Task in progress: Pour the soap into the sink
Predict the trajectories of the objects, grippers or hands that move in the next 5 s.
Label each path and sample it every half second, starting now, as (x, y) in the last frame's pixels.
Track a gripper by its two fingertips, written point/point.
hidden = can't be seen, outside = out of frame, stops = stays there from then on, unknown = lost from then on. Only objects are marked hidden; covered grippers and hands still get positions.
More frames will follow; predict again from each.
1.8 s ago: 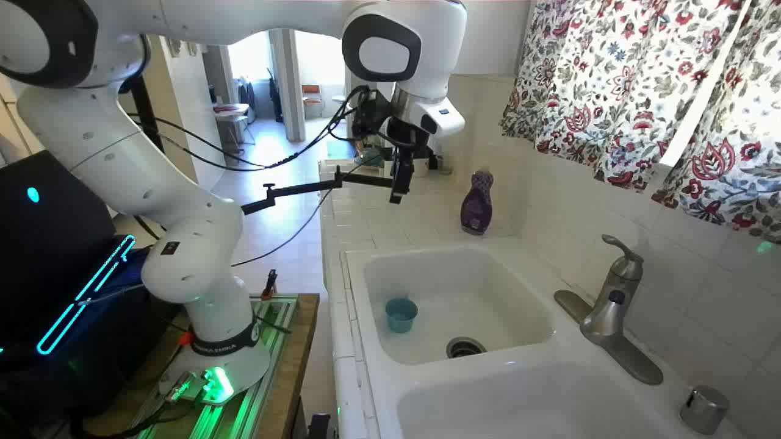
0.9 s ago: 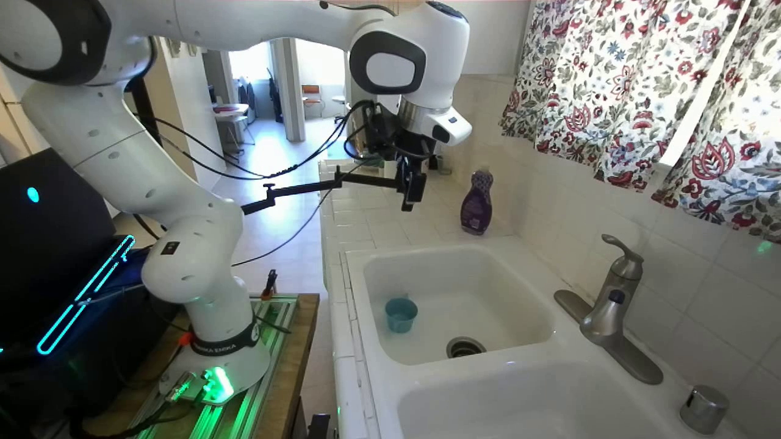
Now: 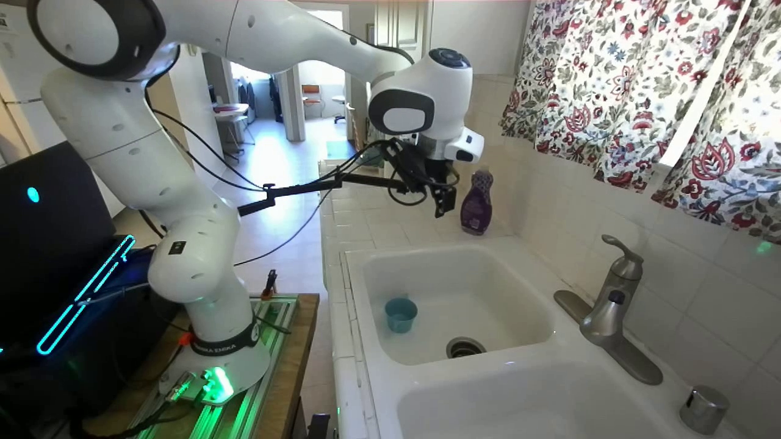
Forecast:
gripper: (438, 216)/(420, 193) (439, 217)/(421, 194) (443, 212)/(424, 193) (460, 210)/(439, 195) (468, 199)/(445, 187) (475, 199)/(450, 188) (482, 203)/(457, 194) (482, 203)/(457, 194) (484, 195)/(459, 187) (488, 193)/(463, 186) (492, 193)/(467, 186)

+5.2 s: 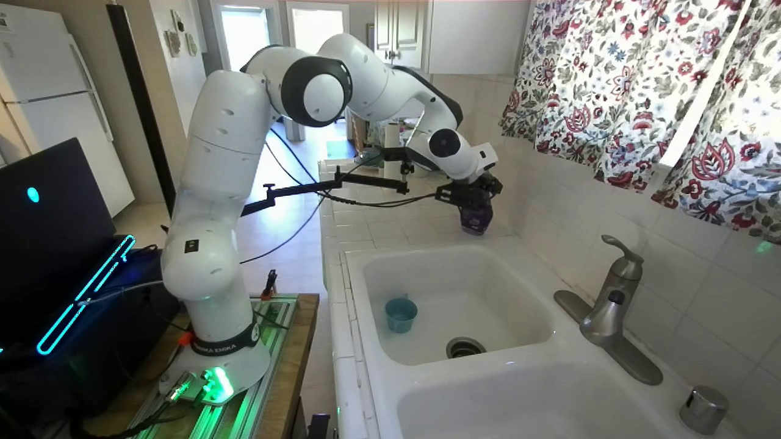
purple dish soap bottle: (477, 205) (478, 205) (478, 204) (477, 204) (479, 201) (484, 191) (479, 200) (476, 204) stops
gripper: (493, 192)/(468, 186) (491, 194)/(473, 189) (490, 192)/(475, 188) (489, 193)/(477, 190) (489, 185)/(477, 183) (494, 171)/(482, 170) (486, 185)/(475, 183) (488, 185)/(470, 182) (483, 174)/(457, 170) (483, 188)/(456, 182) (478, 193)/(453, 186)

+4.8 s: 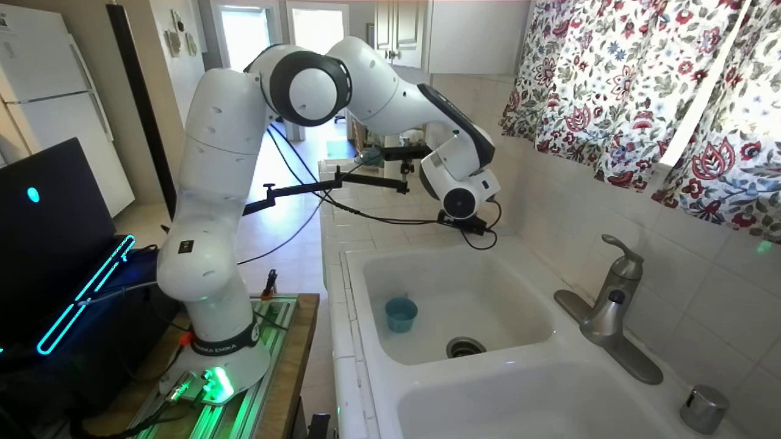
purple dish soap bottle: (471, 204) (468, 204) (465, 203) (465, 202) (464, 200) (461, 193) (452, 189) (438, 195) (425, 216) (416, 217) (408, 218)
gripper: (482, 193)/(455, 187) (474, 192)/(453, 186) (473, 193)/(457, 188) (471, 193)/(460, 189) (471, 190)/(461, 187) (472, 176)/(460, 174) (462, 176)/(451, 174) (447, 182)/(435, 179) (437, 209)/(426, 205) (433, 224)/(420, 220) (428, 203)/(414, 200)

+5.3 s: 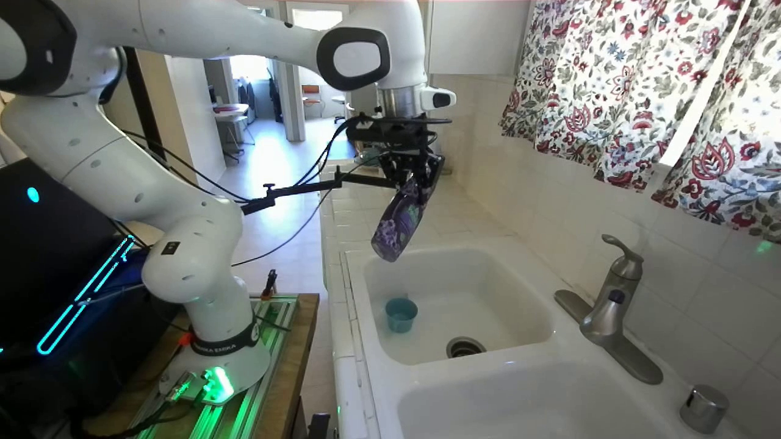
purple dish soap bottle: (405, 217) (411, 225) (423, 237) (429, 247) (431, 248) (433, 252) (438, 254) (446, 253) (453, 253) stops
gripper: (423, 203)/(408, 201) (431, 214)/(415, 211) (445, 224)/(428, 220) (450, 235)/(433, 231) (450, 238)/(432, 232) (449, 244)/(431, 237) (450, 248)/(431, 241) (454, 247)/(435, 241) (459, 246)/(440, 240) stops

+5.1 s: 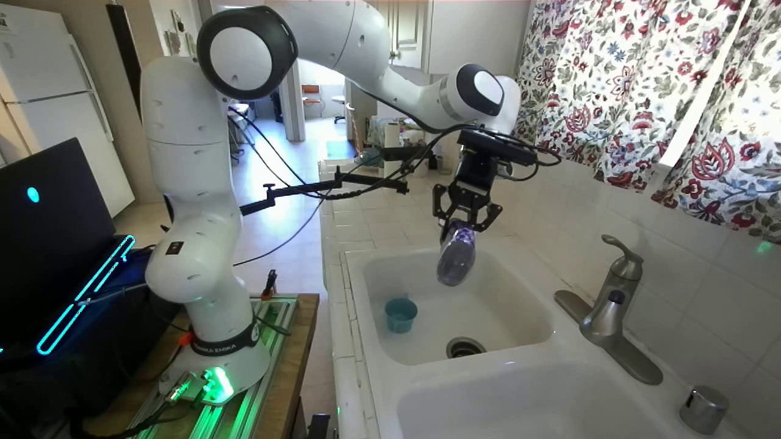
purple dish soap bottle: (458, 254) (440, 254) (448, 259) (453, 264) (455, 258) (468, 241) (480, 215) (471, 189) (473, 175) (478, 188) (485, 208)
gripper: (463, 247)/(444, 241) (457, 247)/(440, 240) (469, 250)/(453, 244) (472, 255)/(457, 250) (471, 248)/(457, 243) (483, 232)/(470, 227) (493, 206)/(481, 202) (481, 179)/(471, 176) (478, 164)/(469, 162) (484, 180)/(474, 177) (491, 202)/(480, 199)

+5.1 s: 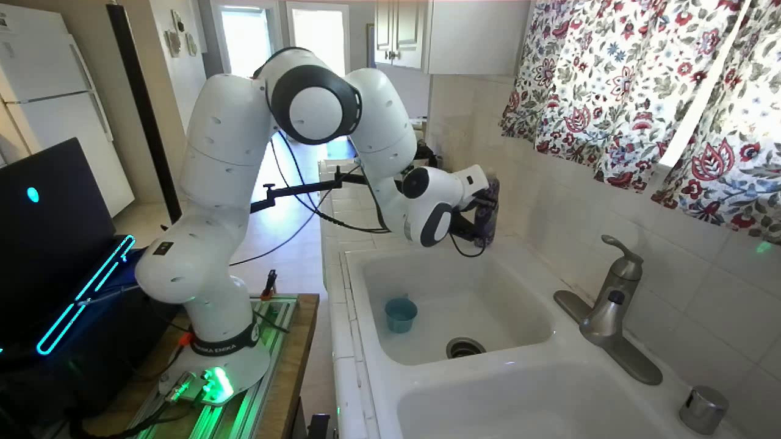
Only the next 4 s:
gripper: (492, 204)/(481, 201) (486, 194)/(475, 192) (481, 192)/(470, 190) (482, 194)/(469, 192) (480, 184)/(454, 179) (480, 195)/(453, 187) (477, 185)/(449, 174) (469, 182)/(438, 169) (457, 188)/(425, 172)

